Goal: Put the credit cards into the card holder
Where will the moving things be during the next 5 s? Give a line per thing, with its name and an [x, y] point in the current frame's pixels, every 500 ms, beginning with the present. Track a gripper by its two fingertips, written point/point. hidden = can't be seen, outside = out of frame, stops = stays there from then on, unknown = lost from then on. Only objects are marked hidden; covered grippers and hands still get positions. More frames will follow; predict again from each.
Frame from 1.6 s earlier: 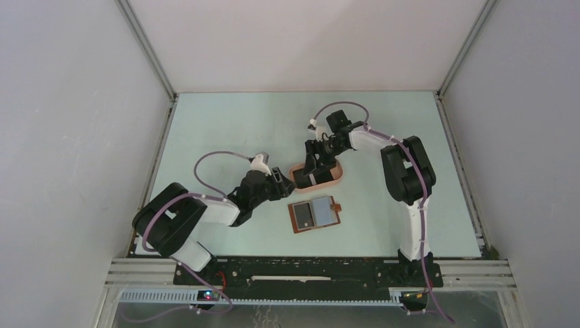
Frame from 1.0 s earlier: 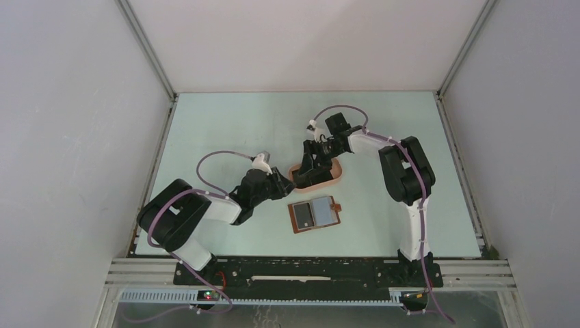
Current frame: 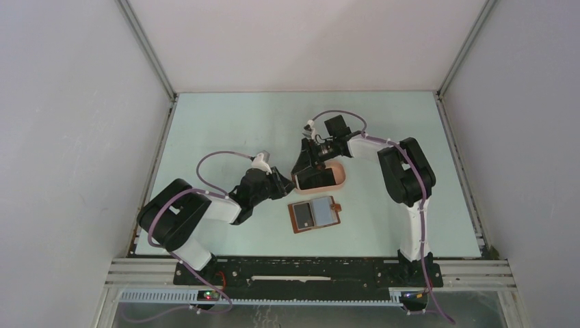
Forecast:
black credit card: [306, 175] [308, 175] [310, 176] [312, 176] [314, 176] [316, 176] [316, 176] [316, 175] [317, 174] [320, 172] [323, 170]
robot's right gripper: [292, 173]/[299, 177] [298, 178]/[307, 180] [300, 177]/[309, 178] [303, 176]/[309, 177] [310, 172]/[315, 173] [313, 170]/[319, 171] [311, 173]/[317, 175] [310, 177]/[316, 178] [314, 175]/[319, 176] [318, 172]/[322, 174] [323, 172]/[323, 172]

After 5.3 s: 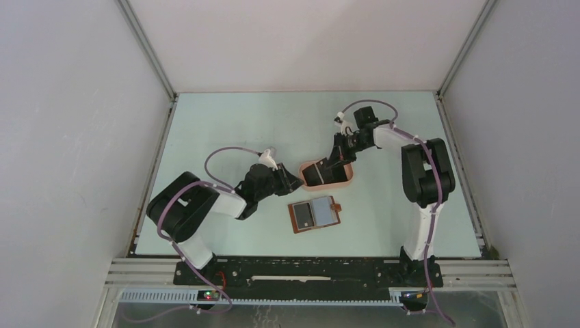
black credit card: [324, 166] [332, 158] [334, 189] [325, 197] [317, 200] [314, 201] [310, 205] [307, 214] stops
robot's left gripper: [301, 182]/[303, 182] [290, 178]/[298, 177] [277, 186]/[285, 191] [291, 202]/[299, 209] [285, 198]/[293, 206] [292, 201]/[300, 206] [302, 197]/[304, 198] [303, 200]/[303, 200] [300, 208]/[300, 208] [298, 209]/[298, 209] [297, 202]/[297, 202]
robot's right gripper: [327, 166]/[327, 166] [337, 159]/[337, 159] [338, 184]/[338, 184] [326, 194]/[326, 194] [319, 196]/[319, 196] [316, 196]/[316, 196] [311, 201]/[311, 201] [310, 206]/[310, 206] [313, 205]/[314, 194] [332, 217]/[330, 203] [330, 221]/[328, 208]

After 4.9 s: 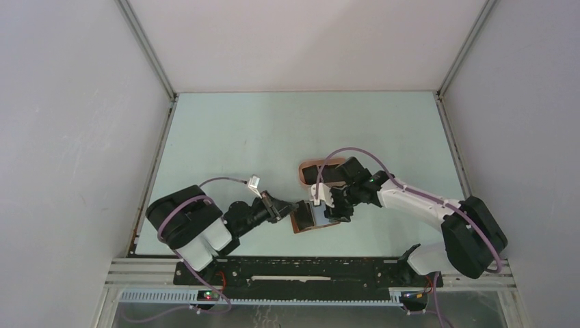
black credit card: [303, 215] [303, 211] [303, 210] [304, 210] [306, 212] [309, 215] [311, 216] [313, 216] stops
robot's left gripper: [297, 203]/[297, 203] [297, 199]/[297, 199] [297, 198]/[297, 198] [299, 198]/[299, 198] [302, 200]/[302, 200] [305, 203]/[305, 203] [308, 205]/[308, 205] [311, 205]/[311, 205] stops
robot's right gripper: [330, 221]/[328, 208] [331, 216]/[329, 203] [332, 217]/[330, 204] [332, 217]/[330, 204] [332, 217]/[330, 204] [332, 217]/[330, 205] [332, 218]/[330, 205] [333, 220]/[331, 207] [335, 214]/[334, 200] [332, 208]/[332, 207] [331, 206]/[331, 205]

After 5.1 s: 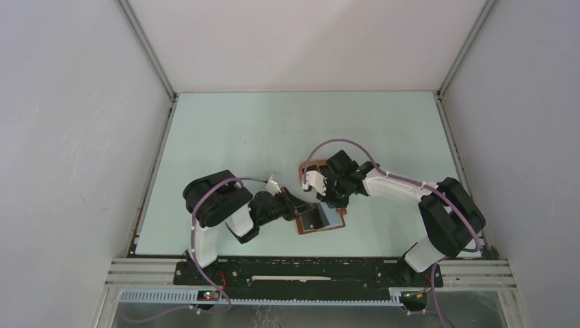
black credit card: [315, 216] [316, 216] [320, 216] [323, 216] [323, 217] [326, 217] [328, 216] [330, 216] [332, 215] stops
robot's right gripper: [330, 206]/[330, 205] [335, 209]/[335, 206] [340, 210]/[340, 209] [341, 212]/[341, 210] [324, 220]/[324, 219] [310, 223]/[310, 223] [313, 219]/[313, 219] [318, 216]/[318, 216] [325, 211]/[325, 211] [330, 205]/[330, 205] [335, 205]/[336, 196]

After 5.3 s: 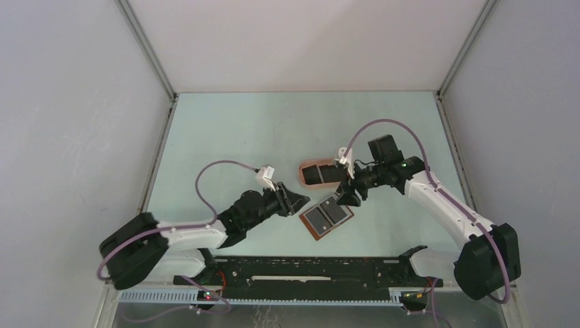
robot's left gripper: [303, 198]/[308, 198] [273, 191]/[290, 195] [285, 208]/[296, 210] [304, 217]/[308, 217] [309, 218]/[314, 218] [306, 220]/[312, 220] [307, 218]/[316, 218] stops
robot's right gripper: [336, 203]/[337, 191] [339, 201]/[342, 193] [340, 202]/[345, 198] [339, 206]/[344, 202] [338, 211]/[342, 208] [333, 214]/[336, 212] [331, 209]/[334, 209] stops

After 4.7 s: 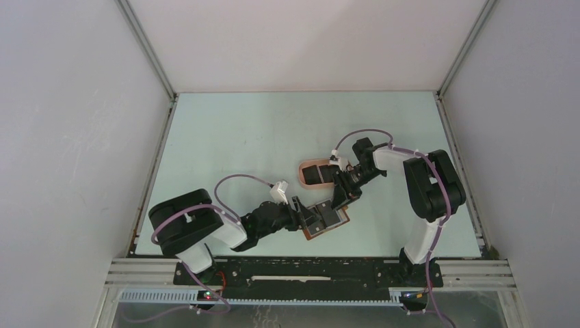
robot's right gripper: [331, 209]/[336, 208] [330, 209]/[336, 208] [330, 209]/[336, 208] [327, 209]/[332, 209] [330, 207]/[335, 207] [331, 206]/[337, 206] [327, 208]/[331, 209] [324, 211]/[326, 212] stops

